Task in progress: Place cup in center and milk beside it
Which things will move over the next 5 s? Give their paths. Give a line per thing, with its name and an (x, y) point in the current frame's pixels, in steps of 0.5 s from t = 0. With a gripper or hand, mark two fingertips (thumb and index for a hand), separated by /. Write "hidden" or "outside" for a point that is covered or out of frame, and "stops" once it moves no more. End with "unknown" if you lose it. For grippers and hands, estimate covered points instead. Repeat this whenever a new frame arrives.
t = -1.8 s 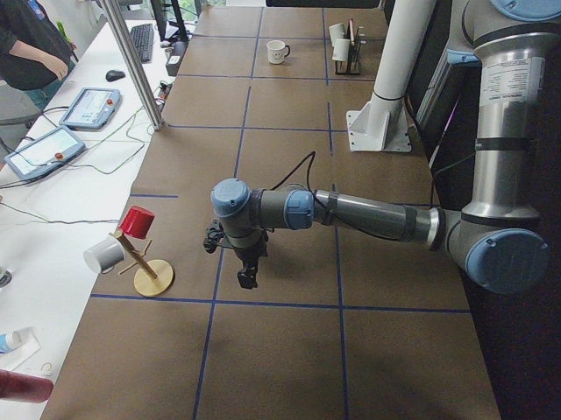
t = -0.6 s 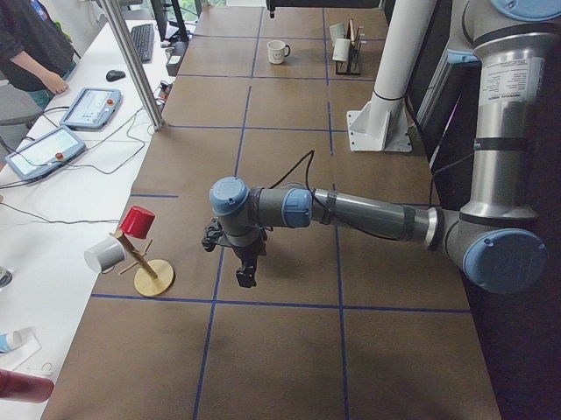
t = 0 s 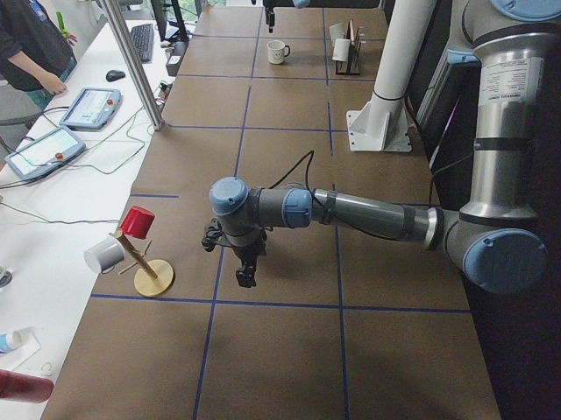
white mug with dark handle: (278, 52) (278, 52) (278, 52) (278, 52) (278, 52) (277, 52) (274, 53) (268, 66) (262, 80) (262, 94) (261, 107)
robot's right gripper: (271, 35)/(268, 27) (273, 41)/(270, 33) (274, 46)/(271, 39) (276, 50)/(272, 43) (275, 52)/(272, 46) (273, 51)/(273, 50) (271, 50)/(271, 50) (264, 55)/(264, 54) (263, 78)/(263, 77) (261, 101)/(261, 101) (262, 109)/(262, 108)

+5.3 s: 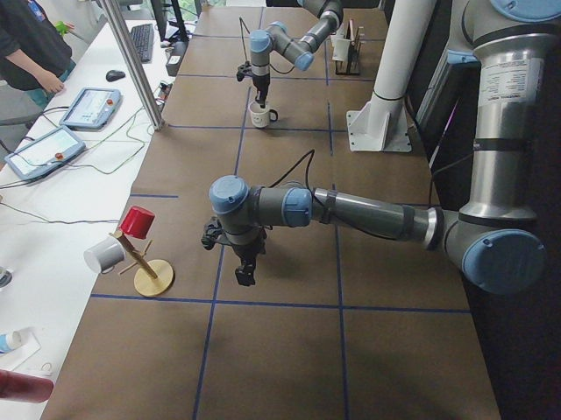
blue and white milk carton: hidden hidden hidden hidden (239, 218) (239, 218) (239, 218) (239, 218) (239, 218) (239, 202) (239, 179)
robot's left gripper: (252, 283)/(262, 255) (252, 283)/(262, 255) (251, 281)/(261, 254) (243, 271)/(255, 244) (220, 246)/(235, 221) (220, 222)/(231, 197) (236, 206)/(243, 183) (239, 211)/(245, 189) (235, 218)/(241, 196) (236, 215)/(240, 201) (231, 198)/(235, 188)
robot's right gripper: (263, 109)/(264, 109) (264, 110)/(265, 110) (257, 106)/(261, 99) (244, 66)/(247, 57) (251, 24)/(249, 16) (271, 9)/(268, 2) (277, 9)/(273, 2) stops

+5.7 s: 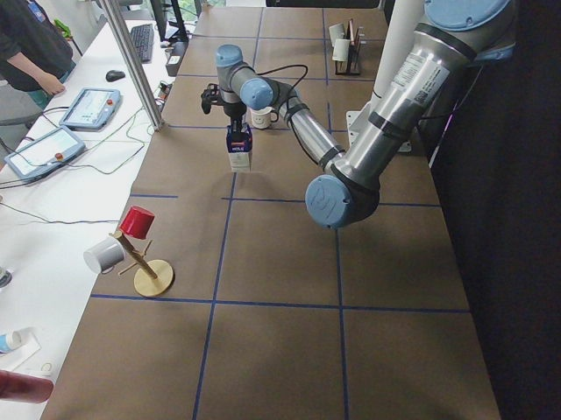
blue and white milk carton: (239, 148) (246, 139) (253, 129) (260, 120) stops
person's hand: (65, 88)/(58, 94) (65, 88)/(58, 94) (65, 88)/(58, 94) (65, 87)/(58, 94) (64, 87)/(57, 94) (62, 89)/(56, 95) (57, 93)/(50, 100) (43, 101)/(40, 108) (28, 110)/(29, 116) (22, 114)/(25, 120) (28, 112)/(31, 117)
robot's left gripper: (238, 144)/(239, 135) (250, 116)/(251, 108) (259, 115)/(259, 108) (261, 116)/(262, 103) (250, 114)/(254, 100) (226, 157)/(237, 140) (223, 227)/(236, 202) (250, 285)/(259, 255) (255, 298)/(264, 267) (252, 296)/(262, 265) (251, 295)/(261, 265)

